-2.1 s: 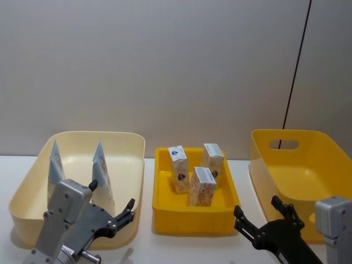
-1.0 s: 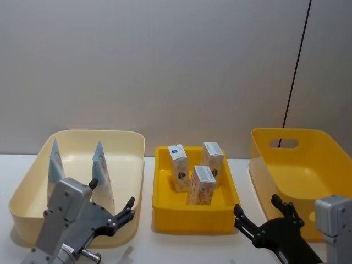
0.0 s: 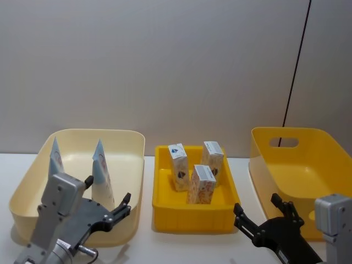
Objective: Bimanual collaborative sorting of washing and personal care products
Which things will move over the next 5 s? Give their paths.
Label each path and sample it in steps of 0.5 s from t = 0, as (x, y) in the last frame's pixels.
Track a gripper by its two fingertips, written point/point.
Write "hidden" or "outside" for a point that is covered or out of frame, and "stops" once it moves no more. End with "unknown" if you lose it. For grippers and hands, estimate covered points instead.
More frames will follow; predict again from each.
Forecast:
blue and white cleanser tube: (103, 182) (103, 182) (103, 182) (104, 182) (105, 183) (105, 168) (107, 147) (130, 138) (166, 150) (184, 155) (195, 157)
robot's left gripper: (91, 178)/(127, 196) (81, 171)/(117, 182) (83, 165)/(117, 174) (91, 163)/(115, 169) (99, 165)/(107, 167) (97, 158)/(103, 160) (96, 124)/(102, 126) (119, 117)/(124, 119) (159, 129)/(164, 131) (177, 131)/(182, 134) (188, 135)/(194, 138)

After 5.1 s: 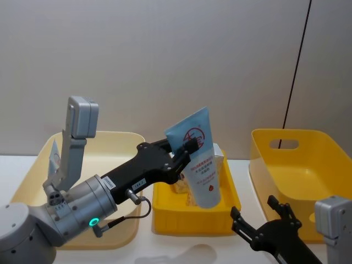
blue and white cleanser tube: (197, 158) (199, 158) (200, 158) (200, 158) (200, 157) (200, 156) (204, 157) (218, 158) (246, 154) (291, 143) (337, 132)
robot's left gripper: (189, 135)/(195, 139) (192, 136)/(198, 140) (193, 136)/(198, 140) (193, 137)/(198, 140) (193, 137)/(198, 140) (193, 137)/(198, 140) (193, 137)/(198, 140) (191, 133)/(204, 142) (185, 129)/(211, 147) stops
robot's right gripper: (234, 209)/(270, 197) (222, 219)/(256, 200) (217, 214)/(250, 193) (208, 194)/(244, 176) (195, 187)/(231, 170) (188, 182)/(224, 166) (189, 177)/(217, 165) (194, 175)/(218, 166) (222, 168)/(244, 163) (270, 150)/(289, 149) (321, 135)/(341, 136)

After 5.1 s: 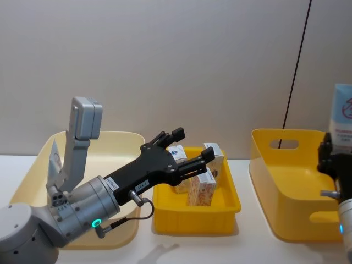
blue and white cleanser tube: (346, 130) (351, 135) (348, 144) (343, 154) (337, 177) (334, 190) (333, 190) (332, 189) (332, 188) (334, 189) (336, 189)
robot's right gripper: (330, 134)/(350, 135) (344, 141)/outside (338, 151)/outside (333, 160)/outside (322, 164)/outside (320, 166)/outside (320, 166)/outside (316, 162)/outside (316, 160)/outside (320, 145)/outside (324, 132)/outside

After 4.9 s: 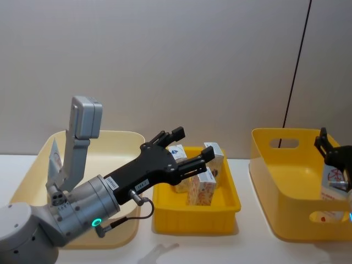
pink patterned carton: (201, 188) (201, 188) (201, 188) (201, 188) (201, 188) (201, 188) (201, 188) (201, 188) (201, 188) (201, 188) (209, 173)
robot's left gripper: (183, 129)/(212, 148) (168, 141)/(199, 160) (139, 160)/(171, 179) (108, 175)/(143, 194) (96, 180)/(131, 199) stops
robot's right gripper: (324, 131)/outside (303, 144)/(345, 142) (256, 185)/(295, 177) (237, 208)/(273, 197) (237, 208)/(273, 197) (233, 205)/(269, 194) (219, 188)/(253, 177) (201, 177)/(233, 167) (191, 179)/(223, 170) (191, 178)/(215, 172) (195, 176)/(209, 173)

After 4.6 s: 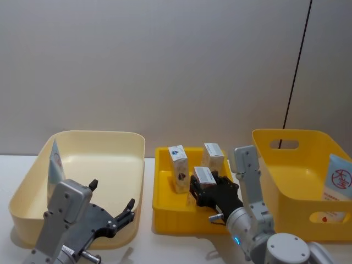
pink patterned carton: (201, 188) (211, 168) (222, 148) (249, 132) (301, 121) (313, 133) (307, 151) (299, 189) (298, 191) stops
robot's right gripper: (193, 178)/(212, 173) (195, 173)/(209, 170) (204, 146)/(219, 142) (249, 110)/(266, 108) (302, 106)/(320, 104) (314, 119)/(333, 117) (304, 138)/(322, 136) (293, 149)/(316, 146) (284, 153)/(322, 149) (281, 144)/(319, 139) (275, 143)/(314, 138)

